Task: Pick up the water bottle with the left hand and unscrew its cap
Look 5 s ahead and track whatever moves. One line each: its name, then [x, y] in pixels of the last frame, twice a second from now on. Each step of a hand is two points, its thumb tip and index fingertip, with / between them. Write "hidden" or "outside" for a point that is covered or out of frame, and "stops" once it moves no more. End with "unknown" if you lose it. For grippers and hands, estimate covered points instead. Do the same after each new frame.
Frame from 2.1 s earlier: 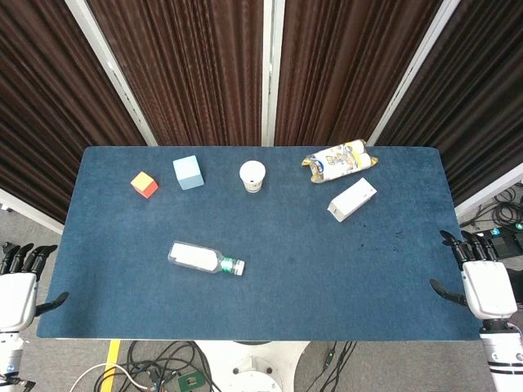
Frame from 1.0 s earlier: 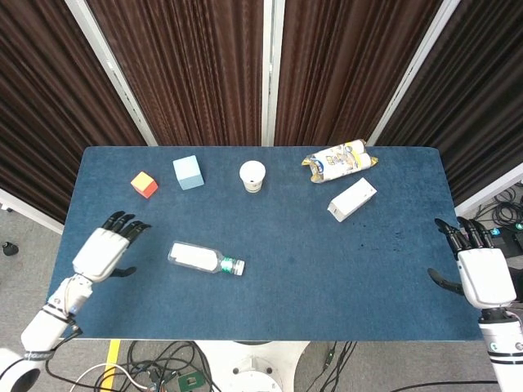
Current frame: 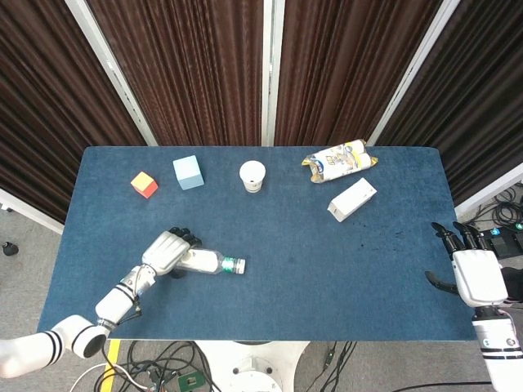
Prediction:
clear water bottle: [203, 261] [203, 257] [208, 251] [216, 254] [220, 254] stops
white bottle cap: [240, 266] [241, 256] [246, 241] [254, 246] [259, 246] [259, 248] stops
left robot hand: [181, 274]/[202, 243] [187, 271]/[200, 240] [196, 267]/[203, 235] [205, 270]/[211, 239] [210, 271]/[217, 239] stops
right robot hand: [425, 272]/[431, 223] [414, 270]/[416, 222] [361, 264]/[350, 217] [303, 267]/[281, 227] [283, 270]/[262, 233] [279, 274]/[257, 238] [276, 278]/[252, 242] [273, 280]/[248, 245] [275, 277]/[251, 242] [278, 277]/[255, 242] [275, 282]/[250, 247]

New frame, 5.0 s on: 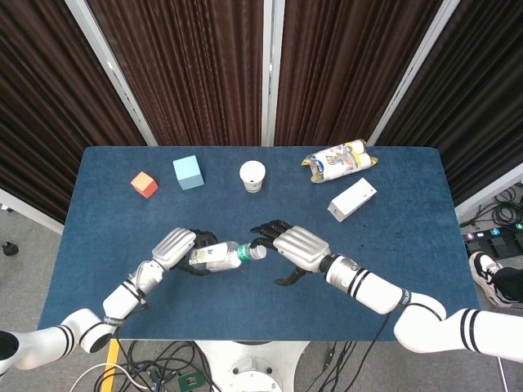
right robot hand: [275, 282]/[250, 247] [277, 271]/[254, 236] [276, 278]/[252, 243] [275, 276]/[252, 241] [278, 278]/[255, 243] [278, 278]/[254, 243] [279, 275]/[256, 240] [279, 278]/[256, 243] [278, 277]/[254, 242] [273, 267]/[253, 234] [267, 258]/[253, 237]

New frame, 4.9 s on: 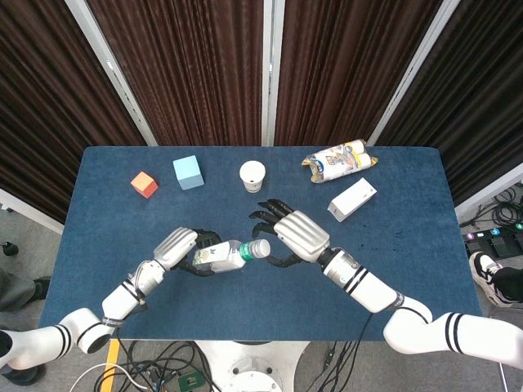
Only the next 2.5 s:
clear water bottle: [224, 256] [223, 256] [221, 256] [215, 254] [209, 253] [210, 251]
white bottle cap: [261, 249] [260, 248] [264, 244] [286, 237] [299, 252] [290, 261]
left robot hand: [215, 273]/[221, 241] [214, 273]/[220, 241] [212, 273]/[218, 241] [201, 269]/[210, 238] [187, 264]/[201, 229] [172, 257]/[187, 216]
right robot hand: [266, 258]/[253, 237] [268, 257]/[255, 237] [271, 251]/[259, 233] [291, 246]/[280, 229] [304, 260]/[293, 244] [295, 268]/[284, 253]

